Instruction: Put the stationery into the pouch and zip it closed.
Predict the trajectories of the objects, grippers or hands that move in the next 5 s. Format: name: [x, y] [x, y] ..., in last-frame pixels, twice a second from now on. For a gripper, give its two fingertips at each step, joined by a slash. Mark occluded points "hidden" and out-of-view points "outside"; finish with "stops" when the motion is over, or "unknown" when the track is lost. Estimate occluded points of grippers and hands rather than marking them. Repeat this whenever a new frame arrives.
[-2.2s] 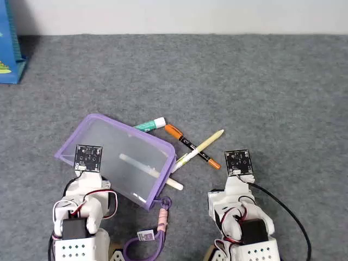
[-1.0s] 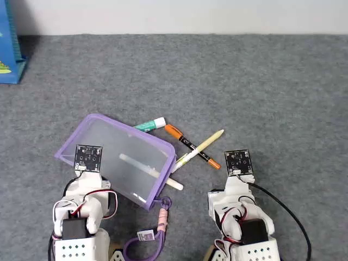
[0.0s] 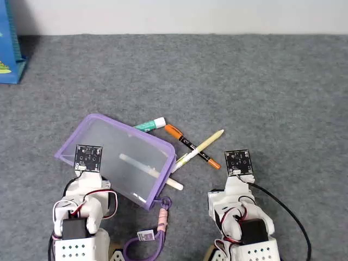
purple mesh zipper pouch: [119, 160] [119, 160] [119, 160] [119, 160] [119, 160] [119, 160] [118, 160] [118, 160] [117, 157] [113, 151] [117, 149]
right gripper: [217, 190]/[224, 189] [217, 183]/[223, 182] [215, 175]/[222, 173] [209, 172]/[217, 169] [185, 189]/[200, 182] [160, 206]/[182, 196] [156, 212]/[174, 203] [157, 215]/[169, 209] [155, 213]/[163, 208] [145, 203]/[153, 196] [135, 197]/[146, 188]

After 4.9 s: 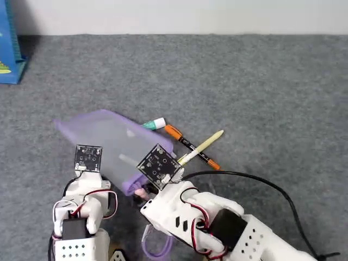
purple mesh zipper pouch: [117, 148] [119, 152] [117, 151] [114, 143] [113, 136] [113, 131] [113, 129] [110, 126] [107, 121] [104, 120] [100, 124]
left gripper: [90, 176]/[97, 176] [90, 176]/[97, 176] [78, 171]/[85, 171] [69, 162]/[75, 161] [75, 161]/[93, 161] [86, 162]/[118, 163] [93, 160]/[130, 162] [92, 158]/[122, 159] [87, 158]/[107, 157] [82, 159]/[95, 157] [75, 163]/[86, 161]
right gripper: [135, 196]/[145, 188] [138, 201]/[148, 191] [134, 197]/[145, 188] [125, 176]/[135, 167] [124, 164]/[135, 155] [126, 155]/[137, 146] [126, 152]/[137, 144] [125, 157]/[136, 148] [125, 163]/[135, 154] [130, 168]/[140, 159] [143, 169]/[151, 162]

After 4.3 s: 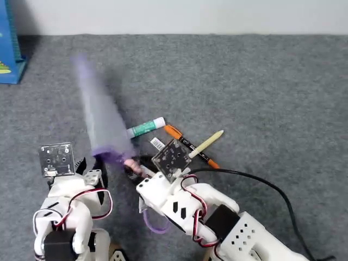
purple mesh zipper pouch: [105, 119] [102, 122] [98, 126] [96, 128] [96, 129] [95, 129] [95, 129] [95, 129] [107, 129] [115, 126] [122, 124]
left gripper: [85, 158]/[98, 156] [78, 162]/[89, 160] [71, 166]/[80, 163] [63, 170]/[70, 167] [52, 174]/[58, 171] [41, 178]/[47, 175] [41, 178]/[47, 175] [41, 178]/[47, 175] [50, 175]/[57, 173] [68, 171]/[99, 169] [84, 167]/[120, 165]
right gripper: [125, 167]/[135, 158] [138, 169]/[147, 161] [151, 170]/[158, 164] [153, 168]/[160, 162] [136, 163]/[148, 152] [120, 158]/[136, 142] [122, 153]/[133, 142] [124, 148]/[131, 141] [136, 130]/[142, 125] [143, 117]/[149, 113] [142, 107]/[148, 102]

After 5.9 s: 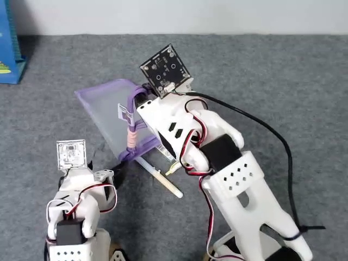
purple mesh zipper pouch: [121, 116] [119, 115] [119, 114] [121, 116] [123, 117] [121, 119] [120, 117] [118, 116] [123, 119] [131, 120] [144, 120]
left gripper: [92, 160]/[127, 160] [91, 159]/[126, 159] [91, 156]/[119, 156] [96, 156]/[125, 156] [102, 155]/[130, 156] [111, 157]/[137, 161] [104, 151]/[126, 152] [104, 151]/[112, 152] [100, 152]/[106, 153] [92, 152]/[100, 152] [93, 153]/[117, 153]
right gripper: [136, 96]/[144, 85] [135, 107]/[144, 95] [134, 129]/[141, 116] [135, 130]/[142, 118] [136, 132]/[144, 120] [136, 132]/[144, 120] [139, 135]/[146, 123] [150, 143]/[158, 132] [192, 124]/[201, 115] [239, 111]/[250, 105] [238, 119]/[248, 111]

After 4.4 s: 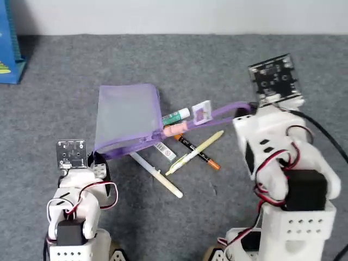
purple mesh zipper pouch: [129, 120] [141, 120] [150, 121] [144, 126] [138, 132] [131, 137] [124, 139] [117, 141] [111, 143] [107, 143] [106, 145]
left gripper: [92, 152]/[97, 152] [93, 153]/[113, 153] [94, 153]/[125, 153] [94, 151]/[116, 153] [94, 148]/[107, 153] [92, 147]/[99, 153] [84, 148]/[91, 153] [76, 149]/[84, 154] [69, 150]/[77, 154] [65, 151]/[73, 155] [63, 150]/[71, 152]
right gripper: [239, 110]/[250, 104] [238, 118]/[249, 110] [236, 127]/[250, 117] [233, 141]/[261, 124] [229, 155]/[273, 130] [221, 168]/[276, 138] [201, 177]/[247, 150] [180, 187]/[217, 161] [168, 191]/[202, 166] [193, 172]/[245, 147] [196, 160]/[236, 143]

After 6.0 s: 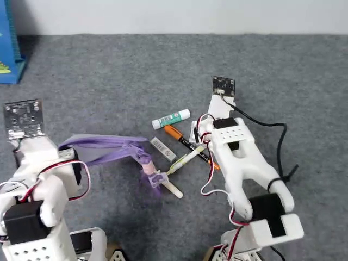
yellow pen: [195, 152] [199, 156] [199, 157] [177, 150] [141, 134] [110, 121] [103, 133] [100, 152] [99, 153] stops
right gripper: [201, 136]/[219, 135] [201, 132]/[213, 131] [195, 129]/[204, 127] [165, 127]/[180, 121] [130, 114]/[148, 105] [99, 104]/[117, 94] [93, 119]/[110, 107] [105, 138]/[124, 113] [133, 144]/[152, 123] [160, 150]/[181, 134] [177, 153]/[198, 140]

